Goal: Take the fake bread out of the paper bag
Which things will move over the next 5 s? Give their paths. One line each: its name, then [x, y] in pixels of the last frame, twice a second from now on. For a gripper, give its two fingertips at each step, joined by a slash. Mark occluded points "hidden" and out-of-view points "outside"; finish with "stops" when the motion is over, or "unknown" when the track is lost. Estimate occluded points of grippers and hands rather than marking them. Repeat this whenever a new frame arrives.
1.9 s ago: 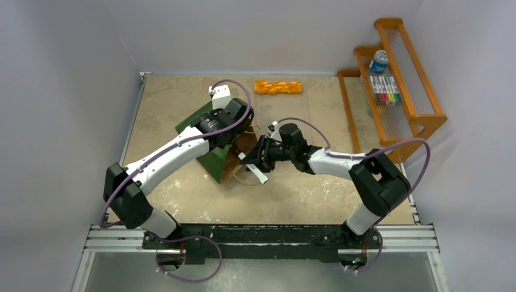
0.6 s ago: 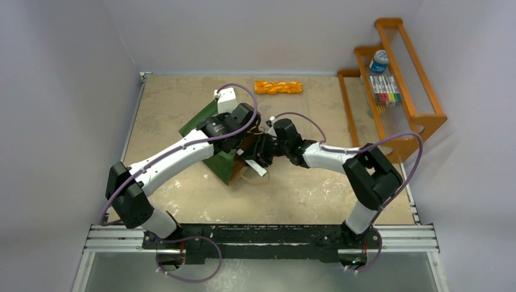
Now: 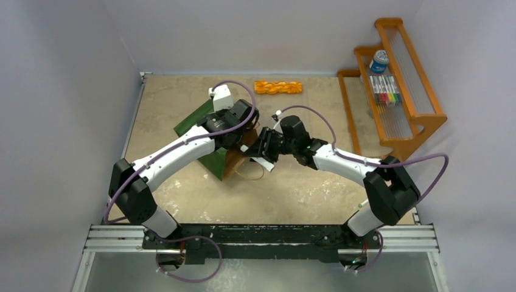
green paper bag: [215, 139] [210, 134] [199, 132] [188, 132] [182, 132] stops
white-handled metal tongs: [249, 152] [255, 157] [262, 153] [270, 143] [282, 131] [289, 122] [292, 117] [293, 113] [292, 113] [293, 114] [294, 116]
orange baguette loaf: hidden [233, 135] [237, 131] [247, 123] [264, 111] [276, 105] [279, 101] stops
robot's left gripper: [227, 125]/[227, 125] [221, 119]/[221, 119] [212, 117]/[212, 117] [200, 117]/[200, 117] [192, 116]/[192, 116] stops
robot's right gripper: [244, 155]/[250, 158] [250, 160]/[256, 163] [256, 158]/[262, 162] [266, 148]/[271, 152] [282, 133]/[286, 139] [286, 127]/[289, 133] [290, 118]/[293, 125] [290, 115]/[292, 122] [288, 116]/[292, 124] stops

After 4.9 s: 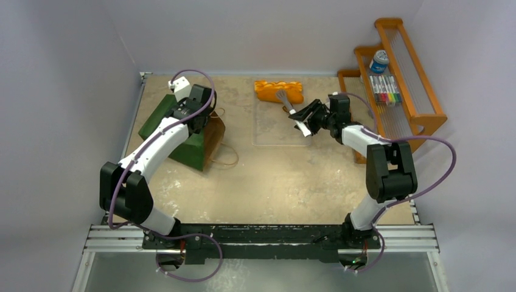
green paper bag: [183, 133] [184, 133] [185, 135] [189, 136] [190, 136] [191, 137] [192, 137] [195, 139] stops
white-handled metal tongs: [294, 115] [296, 123] [292, 129] [277, 142] [263, 150] [249, 157] [238, 159] [232, 157] [229, 154] [226, 152] [225, 151]
orange baguette loaf: [280, 96] [281, 106] stops
robot's left gripper: [195, 118]/[195, 118] [196, 117]/[196, 117] [196, 121]/[196, 121] [198, 119]/[198, 119] [200, 120]/[200, 120] [202, 122]/[202, 122] [202, 124]/[202, 124] stops
robot's right gripper: [290, 117]/[295, 125] [292, 127]/[297, 134] [289, 134]/[295, 139] [272, 157]/[278, 158] [264, 164]/[270, 164] [250, 171]/[256, 171] [238, 166]/[244, 167] [231, 161]/[238, 164] [229, 158]/[235, 163] [226, 157]/[231, 161] [226, 156]/[231, 160]

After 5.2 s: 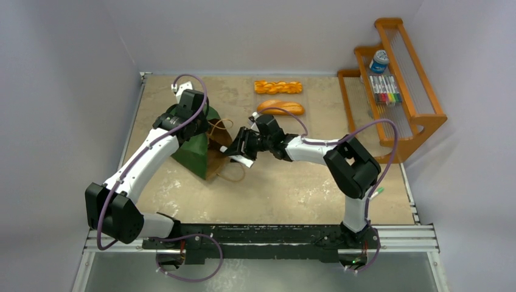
green paper bag: [196, 140] [196, 140] [194, 136] [191, 132] stops
white-handled metal tongs: [224, 150] [224, 150] [233, 151] [254, 152] [278, 151] [282, 146] [287, 143] [289, 141] [285, 140] [278, 143] [272, 147]
yellow bread slice: hidden hidden [213, 136] [229, 132] [256, 125] [267, 122] [277, 120] [281, 117] [276, 116] [270, 120] [263, 123]
robot's left gripper: [203, 126]/[203, 126] [203, 126]/[204, 126] [202, 122]/[202, 122] [202, 116]/[202, 116] stops
robot's right gripper: [224, 155]/[230, 159] [226, 156]/[228, 158] [230, 155]/[233, 157] [253, 166]/[256, 168] [276, 158]/[279, 159] [281, 151]/[284, 152] [285, 149]/[288, 151] [287, 145]/[290, 147] [278, 145]/[281, 147] [270, 149]/[273, 151] [268, 151]/[273, 155]

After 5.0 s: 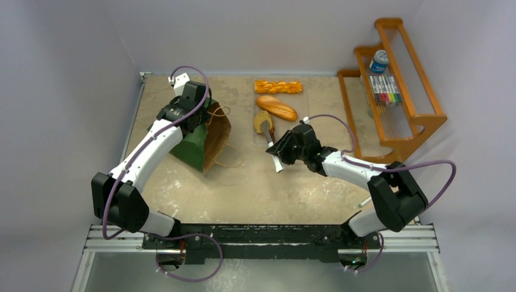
white-handled metal tongs: [272, 147] [275, 149] [280, 151] [286, 148] [294, 142] [300, 133] [307, 127] [302, 139] [281, 149] [260, 153] [240, 156]
robot's right gripper: [268, 151]/[273, 155] [270, 152]/[276, 156] [276, 157]/[282, 162] [284, 153]/[289, 157] [290, 141]/[294, 144] [295, 129]/[299, 132] [302, 129]/[305, 132] [302, 146]/[305, 148] [281, 153]/[284, 154] [255, 168]/[259, 168] [237, 164]/[241, 165]

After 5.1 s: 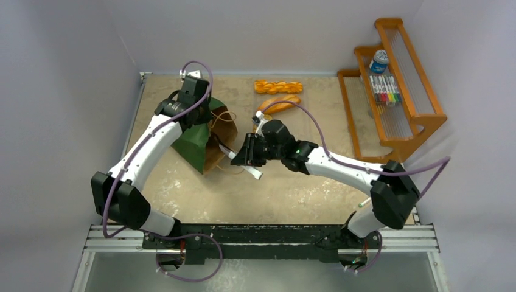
white-handled metal tongs: [235, 156] [227, 156] [221, 148] [218, 148] [222, 153] [224, 152] [226, 152] [226, 153] [223, 157] [221, 159] [220, 161]
robot's left gripper: [206, 117]/[206, 117] [205, 116]/[205, 116] [205, 124]/[205, 123] [212, 128]/[212, 128] [215, 125]/[215, 125] [214, 123]/[215, 123] [204, 123]/[204, 123] [204, 126]/[204, 126] [207, 125]/[208, 125] stops
robot's right gripper: [232, 162]/[236, 163] [224, 160]/[227, 163] [219, 153]/[222, 156] [220, 155]/[223, 159] [225, 159]/[228, 162] [225, 156]/[228, 161] [225, 156]/[229, 160] [224, 159]/[229, 162] [221, 163]/[226, 166] stops

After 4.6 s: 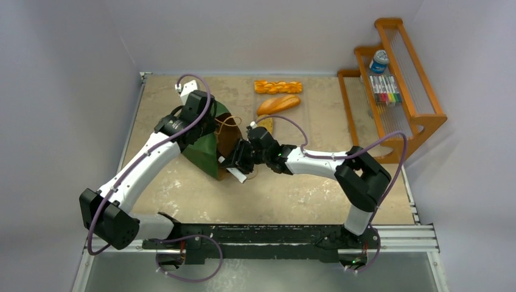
green paper bag: [204, 138] [203, 137] [202, 136] [203, 134] [201, 128] [198, 124] [196, 129] stops
white-handled metal tongs: [221, 160] [220, 161] [217, 157] [222, 156] [234, 160] [257, 156] [289, 146] [285, 150] [287, 148] [292, 146] [286, 140]
small round bun: hidden hidden hidden hidden [216, 129] [242, 121] [285, 116] [282, 124] stops
robot's left gripper: [211, 124]/[212, 124] [211, 125]/[211, 125] [210, 125]/[210, 125] [204, 122]/[204, 122] [202, 116]/[202, 116] stops
robot's right gripper: [221, 166]/[227, 169] [218, 165]/[225, 170] [215, 164]/[218, 166] [219, 163]/[222, 164] [231, 166]/[233, 167] [258, 158]/[261, 160] [283, 151]/[285, 154] [280, 154]/[286, 159] [283, 151]/[288, 156] [288, 151]/[293, 155] [278, 146]/[284, 149]

